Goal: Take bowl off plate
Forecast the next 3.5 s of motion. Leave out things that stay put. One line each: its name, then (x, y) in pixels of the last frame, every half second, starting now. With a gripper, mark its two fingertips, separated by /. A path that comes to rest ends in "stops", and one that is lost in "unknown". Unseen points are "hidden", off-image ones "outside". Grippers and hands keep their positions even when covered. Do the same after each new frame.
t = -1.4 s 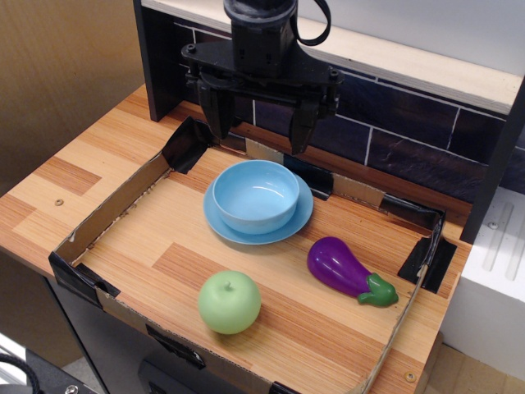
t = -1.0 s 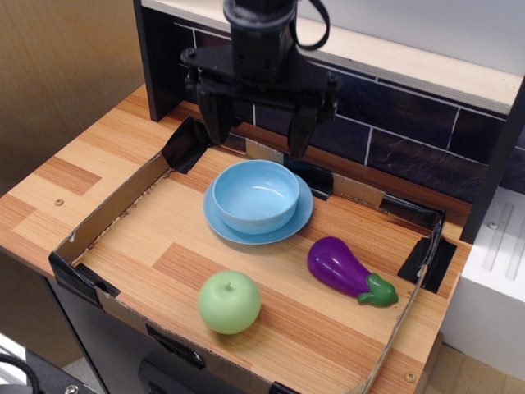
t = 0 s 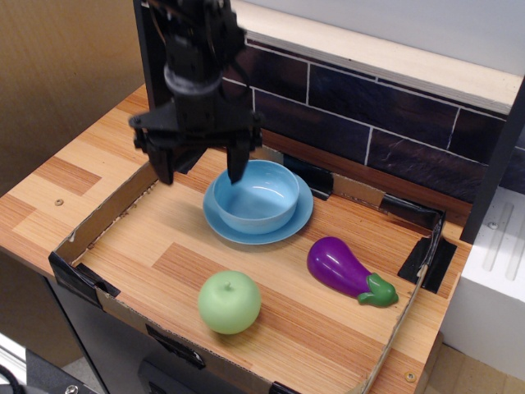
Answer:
light blue bowl: (256, 196) (256, 196) (260, 198) (243, 185) (195, 184) (144, 219) (152, 237) (153, 243)
black robot gripper: (167, 183)/(235, 181) (187, 197)/(235, 197) (207, 208)/(233, 207) (192, 194)/(206, 193) (142, 191)/(156, 191) (93, 221)/(107, 222) (95, 223)/(116, 227) (81, 195)/(121, 202)

